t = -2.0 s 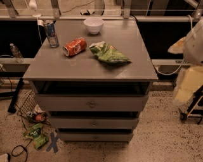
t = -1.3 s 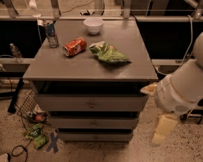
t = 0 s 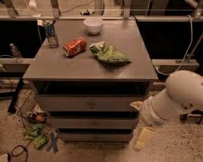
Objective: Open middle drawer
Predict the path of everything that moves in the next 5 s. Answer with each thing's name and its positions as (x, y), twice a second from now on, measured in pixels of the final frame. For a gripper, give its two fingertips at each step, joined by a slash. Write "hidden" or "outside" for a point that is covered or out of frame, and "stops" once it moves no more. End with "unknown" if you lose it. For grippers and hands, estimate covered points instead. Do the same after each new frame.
robot gripper: (130, 105)/(136, 150) (130, 106)/(136, 151) (129, 112)/(136, 155) (128, 118)/(135, 158) (125, 122)/(132, 159) (124, 124)/(129, 160) (122, 125)/(128, 161) (119, 120)/(125, 154) (116, 116)/(120, 149) (115, 113)/(117, 146) (115, 112)/(116, 144)

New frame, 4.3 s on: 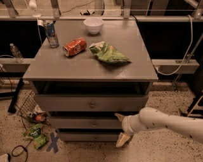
gray wooden drawer with knob: (94, 118) (94, 118) (94, 118) (94, 118) (94, 118) (94, 118) (94, 118) (94, 119) (93, 120) (93, 121) (93, 123)
robot gripper: (115, 114)/(117, 146) (115, 112)/(116, 144) (115, 112)/(116, 144) (114, 112)/(116, 143) (114, 112)/(115, 141) (114, 111)/(114, 140) (112, 113)/(113, 137) (112, 115)/(112, 128) (111, 116)/(111, 127) (111, 119)/(111, 129) (112, 122)/(111, 133)

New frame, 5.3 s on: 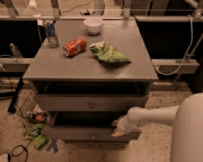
gray wooden drawer with knob: (93, 125) (93, 126) (93, 127) (92, 129) (92, 131) (92, 133) (92, 134) (92, 136) stops
robot gripper: (112, 125)/(112, 135) (112, 127)/(112, 137) (112, 130)/(112, 140) (113, 133)/(113, 144) (113, 136)/(113, 147) (114, 140)/(113, 153) (114, 142)/(114, 155) (115, 144)/(114, 157) (115, 146)/(114, 159) (115, 146)/(114, 159) (115, 146)/(116, 161)

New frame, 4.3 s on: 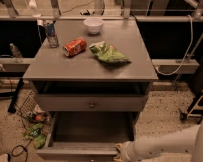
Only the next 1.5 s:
robot gripper: (115, 146)/(114, 159) (115, 146)/(116, 161) (120, 139)/(123, 161) (130, 132)/(131, 161)

